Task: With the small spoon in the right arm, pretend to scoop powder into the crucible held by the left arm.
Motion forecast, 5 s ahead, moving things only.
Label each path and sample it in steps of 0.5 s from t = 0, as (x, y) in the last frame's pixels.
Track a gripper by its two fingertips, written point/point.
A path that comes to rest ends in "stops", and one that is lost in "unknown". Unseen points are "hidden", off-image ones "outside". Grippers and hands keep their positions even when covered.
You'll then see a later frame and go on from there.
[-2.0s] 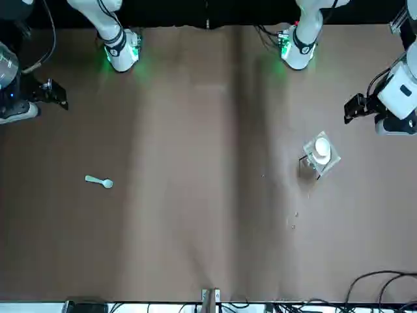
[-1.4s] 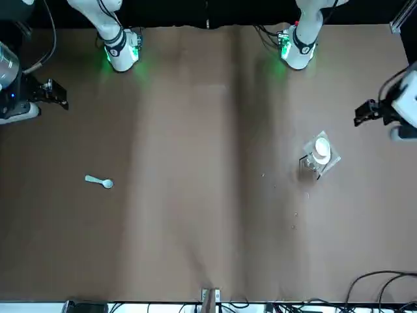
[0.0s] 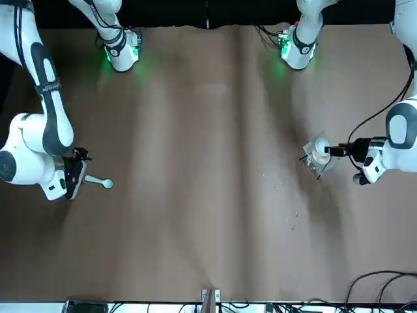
small mint-green spoon: (100, 182) (100, 182) (100, 182) (100, 182) (99, 181) (100, 173) (124, 164) (157, 148) (188, 135) (188, 144) (188, 153)
small white crucible: (323, 147) (323, 147) (323, 147) (322, 147) (321, 148) (316, 149) (285, 147) (245, 149) (231, 148) (229, 150) (227, 152)
left gripper: (91, 160)/(87, 153) (92, 172)/(92, 161) (93, 185)/(98, 169) (95, 185)/(99, 173) (95, 182)/(97, 177) (95, 173)/(97, 170) (120, 162)/(121, 158) (155, 145)/(155, 141) (187, 130)/(187, 127) (188, 138)/(188, 134) (189, 145)/(189, 142)
right gripper: (325, 151)/(325, 148) (323, 150)/(323, 147) (321, 149)/(321, 146) (322, 149)/(322, 146) (323, 148)/(323, 146) (319, 149)/(319, 146) (288, 146)/(288, 143) (249, 147)/(249, 145) (235, 147)/(234, 144) (232, 148)/(232, 146) (230, 150)/(230, 148)

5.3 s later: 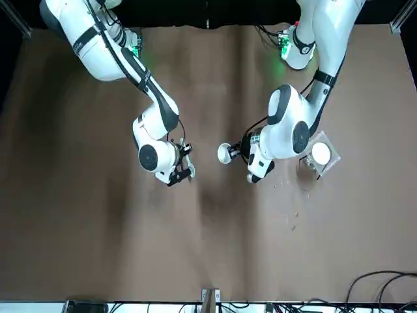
small mint-green spoon: (188, 159) (188, 160) (194, 144) (203, 127) (209, 125) (210, 126) (203, 129) (181, 139) (150, 154) (124, 166) (107, 174)
small white crucible: (225, 153) (217, 151) (211, 154) (208, 157) (208, 158) (209, 159) (213, 161) (231, 163) (265, 162) (295, 152) (315, 146)
left gripper: (190, 151)/(190, 147) (190, 148)/(190, 145) (195, 134)/(195, 131) (204, 121)/(203, 117) (211, 121)/(211, 117) (212, 122)/(212, 118) (205, 126)/(205, 122) (183, 136)/(183, 132) (149, 149)/(149, 145) (121, 161)/(121, 157) (103, 171)/(103, 167)
right gripper: (229, 151)/(228, 149) (220, 150)/(220, 147) (214, 153)/(213, 150) (210, 156)/(210, 153) (210, 156)/(210, 153) (211, 156)/(210, 154) (215, 159)/(215, 157) (234, 163)/(233, 160) (269, 161)/(268, 158) (298, 152)/(298, 149) (318, 147)/(318, 144)

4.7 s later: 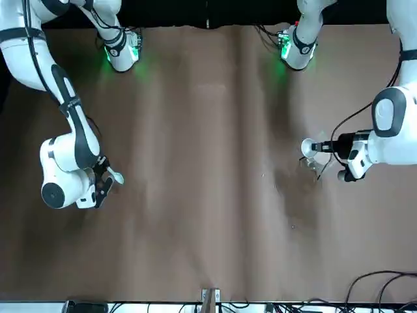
small mint-green spoon: (111, 171) (103, 176) stops
small white crucible: (309, 147) (320, 145) stops
left gripper: (108, 166)/(108, 162) (99, 175)/(100, 171) (94, 180)/(96, 177) (95, 179)/(96, 174) (94, 180)/(96, 171) (92, 178)/(95, 165) (93, 162)/(97, 152) (100, 148)/(101, 141) (98, 133)/(96, 125) (86, 122)/(85, 112) (88, 114)/(88, 102)
right gripper: (312, 148)/(312, 145) (323, 146)/(323, 143) (324, 146)/(324, 143) (324, 146)/(324, 143) (325, 148)/(325, 145) (330, 152)/(330, 148) (340, 159)/(339, 154) (342, 164)/(341, 157) (342, 156)/(341, 147) (345, 134)/(344, 125) (342, 131)/(342, 122)

